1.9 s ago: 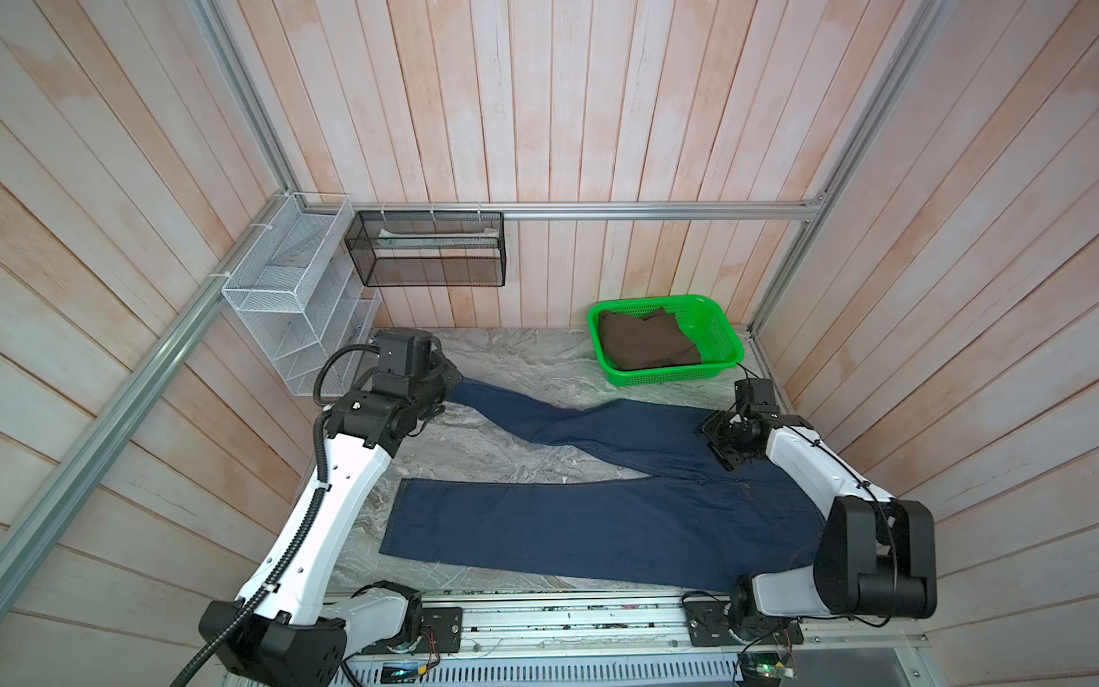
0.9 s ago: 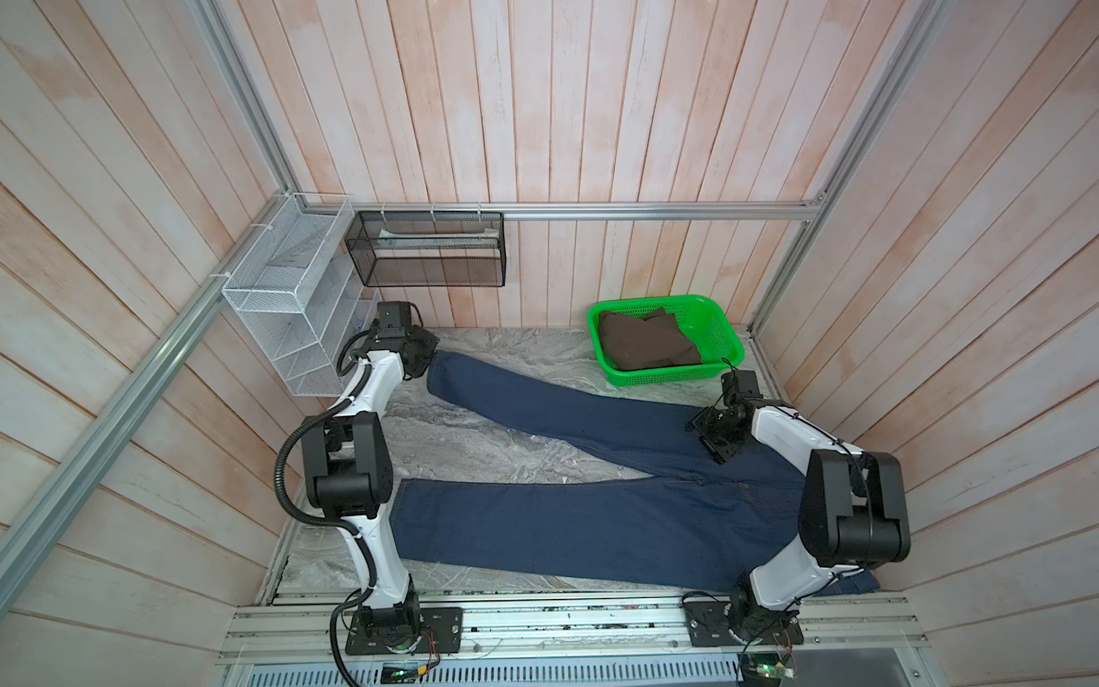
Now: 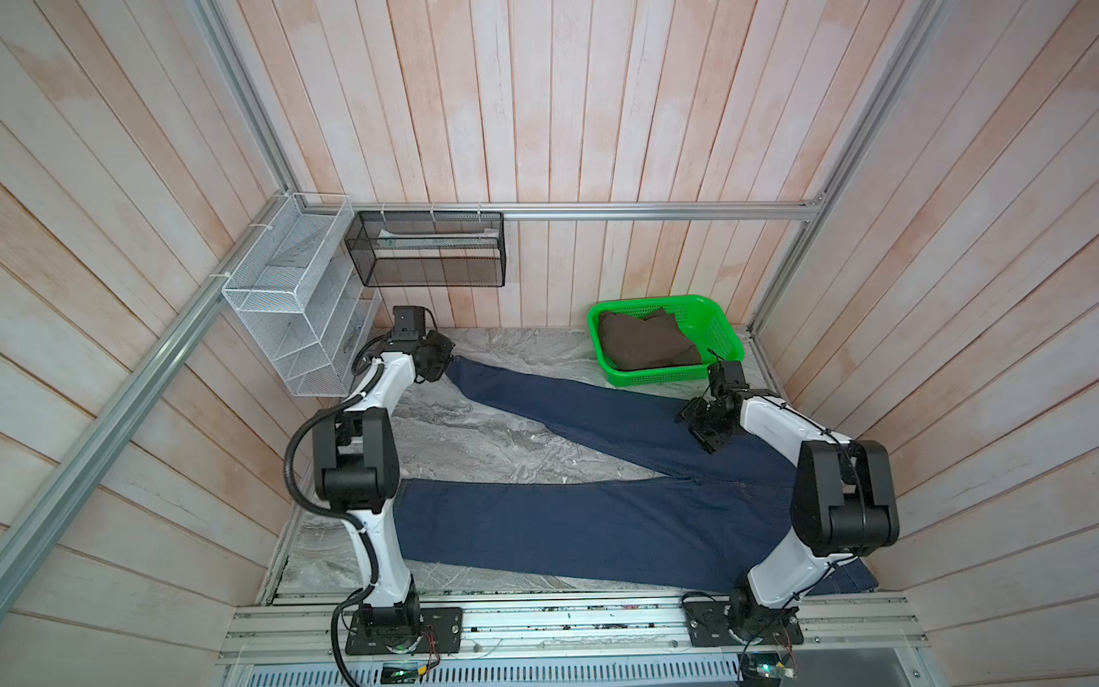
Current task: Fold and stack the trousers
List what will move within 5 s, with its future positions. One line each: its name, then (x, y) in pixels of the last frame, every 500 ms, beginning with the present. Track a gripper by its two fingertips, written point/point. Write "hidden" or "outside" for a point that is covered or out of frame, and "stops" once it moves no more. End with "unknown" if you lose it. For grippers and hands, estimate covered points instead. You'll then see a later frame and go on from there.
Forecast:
robot's left gripper: (451, 353)/(451, 353) (542, 371)/(542, 371) (637, 368)/(637, 368) (615, 399)/(645, 386) (589, 381)/(613, 390) (606, 397)/(625, 415) (611, 414)/(626, 432) (616, 420)/(618, 422) (590, 367)/(591, 368) (458, 367)/(459, 366) (437, 349)/(438, 348)
robot's right gripper: (677, 421)/(695, 441) (678, 425)/(696, 445) (694, 417)/(712, 438) (695, 418)/(713, 439) (689, 413)/(707, 433) (689, 403)/(706, 420) (687, 404)/(704, 421) (686, 404)/(703, 421) (685, 405)/(701, 421) (675, 410)/(691, 426) (669, 414)/(685, 430)

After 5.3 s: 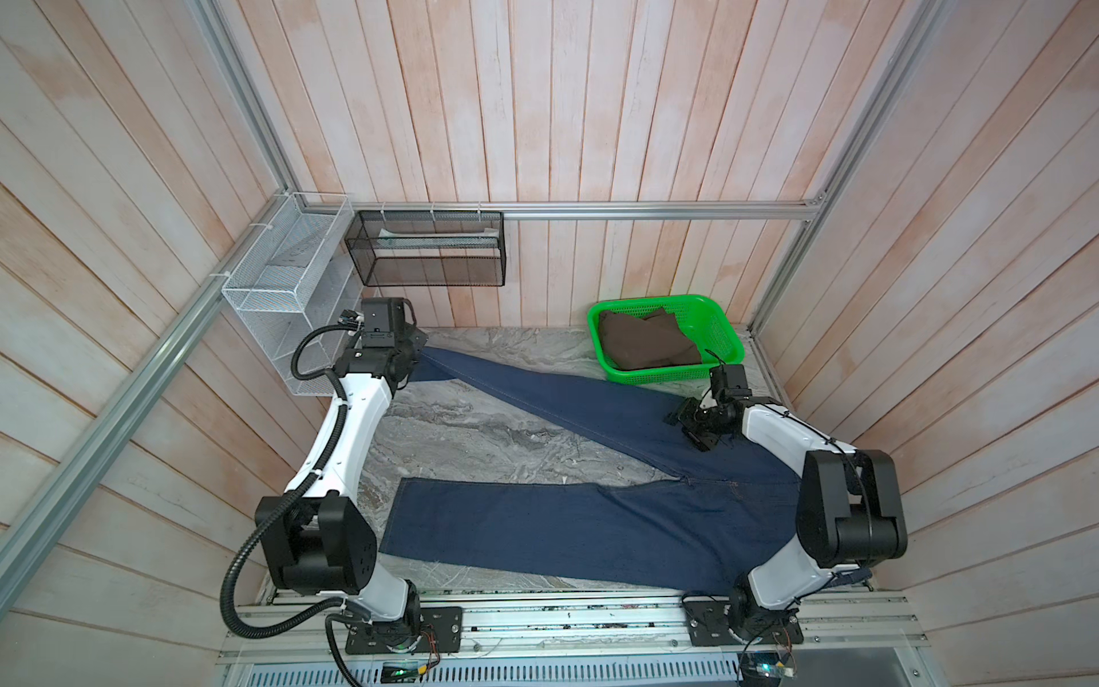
robot's left gripper: (408, 344)/(409, 342) (425, 378)/(426, 377) (587, 398)/(588, 398) (539, 398)/(541, 398) (435, 417)/(436, 416) (439, 385)/(440, 385) (404, 423)/(407, 420) (418, 395)/(432, 384) (455, 413)/(468, 405) (430, 406)/(442, 397) (422, 407)/(437, 397)
robot's right gripper: (665, 421)/(681, 437) (663, 430)/(680, 446) (664, 428)/(681, 444) (664, 428)/(681, 443) (664, 428)/(681, 443) (664, 425)/(681, 441) (664, 424)/(681, 440) (664, 426)/(684, 443) (671, 430)/(693, 446) (669, 411)/(688, 424) (683, 397)/(706, 414)

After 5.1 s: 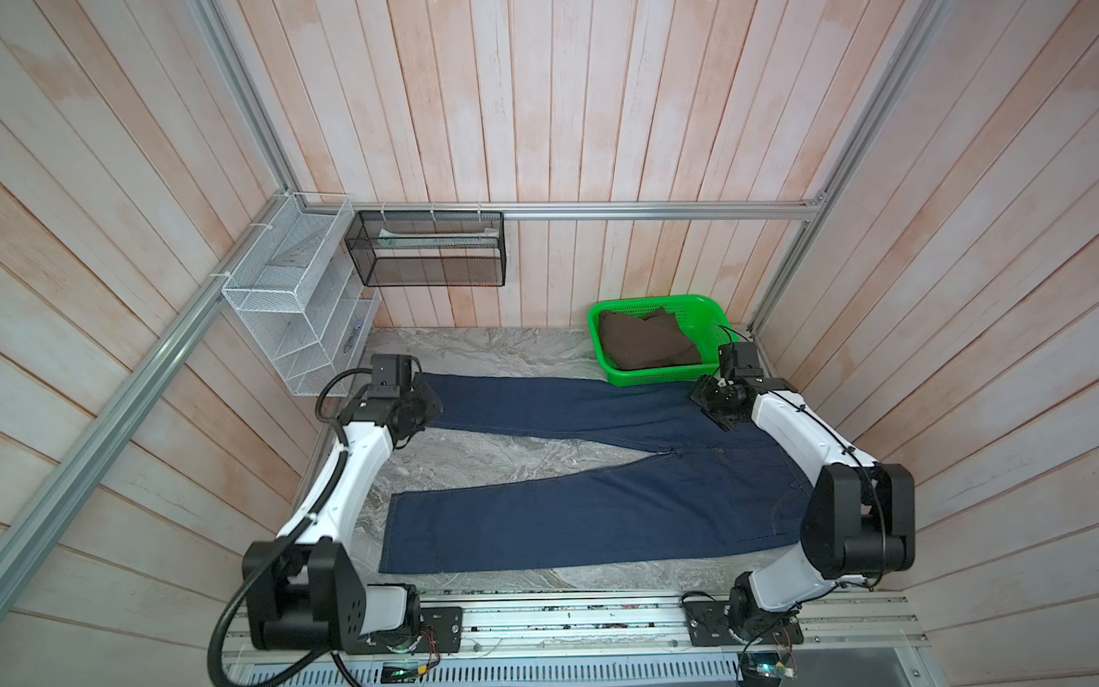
robot's left gripper: (423, 415)/(438, 404) (432, 528)/(445, 514) (414, 519)/(428, 502) (414, 488)/(430, 468) (435, 425)/(449, 413) (452, 404)/(455, 401) (425, 409)/(430, 405) (408, 411)/(412, 407) (443, 380)/(458, 370) (446, 386)/(464, 377) (443, 398)/(461, 389)
robot's right gripper: (689, 397)/(712, 415) (687, 451)/(709, 472) (714, 445)/(733, 470) (725, 426)/(743, 452) (725, 427)/(742, 453) (730, 425)/(745, 448) (731, 428)/(746, 451) (735, 427)/(749, 451) (768, 393)/(778, 419) (773, 382)/(785, 405) (769, 384)/(783, 402)

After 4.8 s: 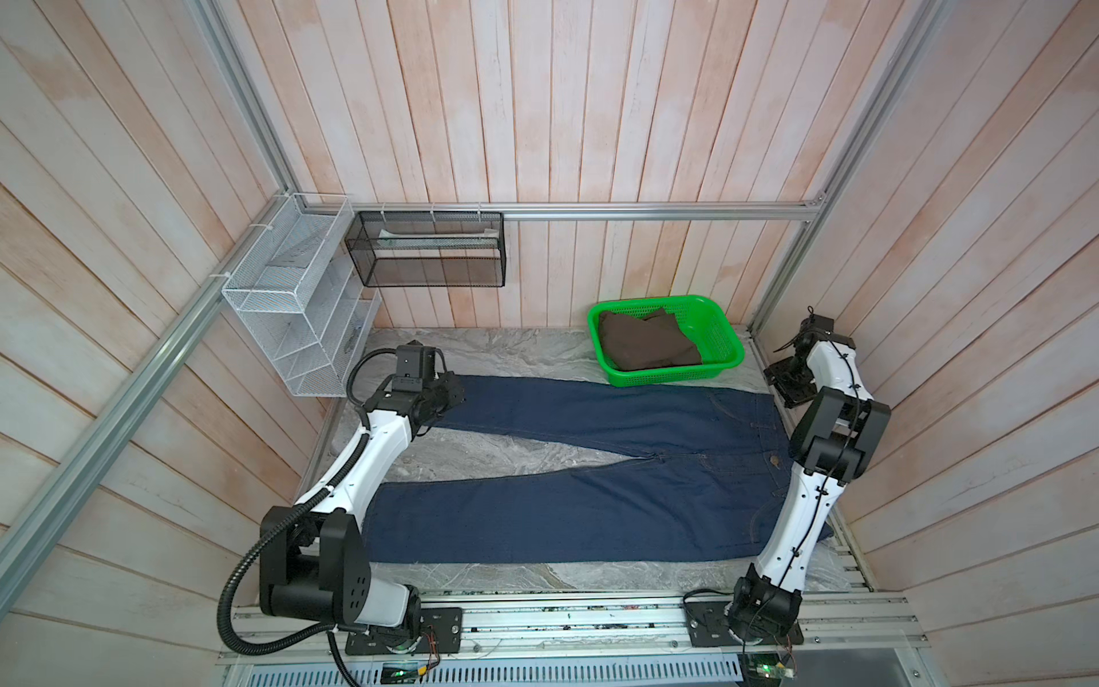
robot's left gripper: (444, 395)/(462, 386) (443, 395)/(461, 386) (439, 393)/(457, 385) (428, 390)/(446, 381) (423, 363)/(441, 353) (419, 356)/(435, 347) (405, 368)/(422, 359) (403, 363)/(421, 354) (406, 369)/(421, 363) (413, 370)/(413, 370) (405, 341)/(405, 341)
robot's right gripper: (770, 384)/(784, 404) (763, 392)/(776, 406) (761, 395)/(767, 402) (755, 398)/(755, 398) (760, 414)/(760, 414) (774, 433)/(774, 434) (779, 436)/(779, 437) (771, 432)/(772, 433) (769, 431)/(769, 431) (767, 428)/(767, 428) (771, 393)/(771, 394)

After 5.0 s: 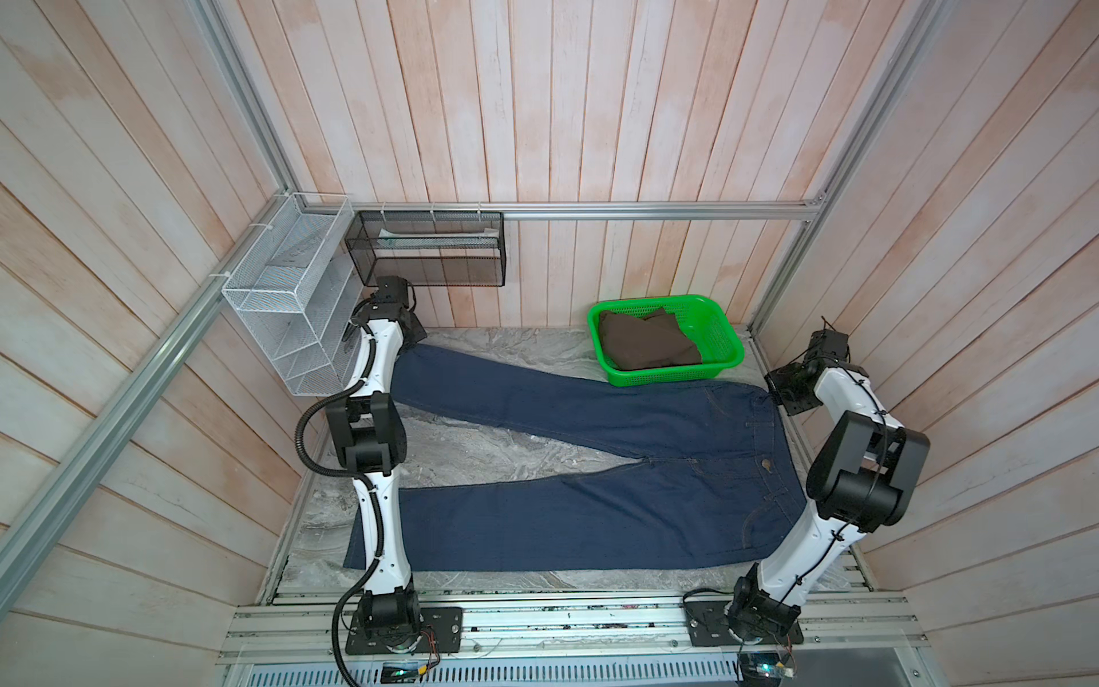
dark blue jeans: (611, 469) (609, 467) (609, 460) (608, 452) (608, 457) (608, 463) (608, 470) (611, 486) (615, 505) (616, 472) (605, 443)
robot's left gripper: (405, 341)/(405, 341) (391, 360)/(392, 359) (386, 342)/(386, 342) (369, 356)/(370, 356) (372, 350)/(372, 350) (378, 363)/(379, 362) (377, 415)/(378, 414) (374, 438)/(374, 437) (367, 453)/(368, 453) (354, 390)/(355, 389) (343, 365)/(344, 364)
robot's right gripper: (771, 393)/(771, 394) (778, 397)/(778, 398) (789, 357)/(789, 358) (785, 371)/(785, 372) (793, 338)/(793, 338) (779, 355)/(779, 356) (802, 392)/(802, 393) (825, 403)/(825, 403) (830, 428)/(831, 429) (817, 365)/(817, 365) (807, 347)/(807, 348)

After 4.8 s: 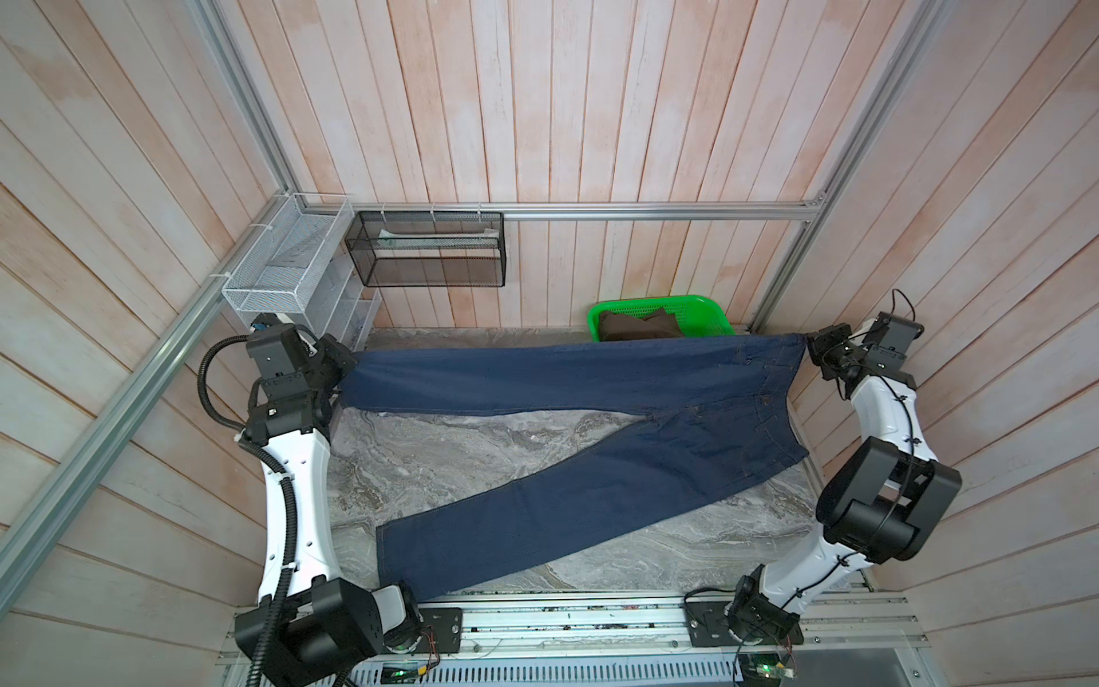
dark blue jeans: (608, 433) (600, 458) (594, 478) (594, 482) (594, 484) (594, 484) (594, 484) (594, 484) (608, 482) stops
robot's left gripper: (338, 348)/(338, 347) (365, 420)/(366, 419) (380, 451)/(381, 451) (383, 481)/(384, 480) (384, 498)/(390, 487) (368, 487)/(381, 467) (382, 484)/(394, 465) (398, 493)/(409, 475) (400, 494)/(412, 475) (422, 499)/(438, 483) (420, 473)/(441, 462)
robot's right gripper: (807, 336)/(808, 336) (801, 401)/(801, 402) (805, 405)/(806, 406) (800, 419)/(800, 420) (795, 414)/(810, 434) (812, 366)/(827, 385) (688, 405)/(697, 414) (641, 443)/(652, 449) (673, 431)/(683, 440) (664, 434)/(674, 442) (663, 433)/(673, 442)

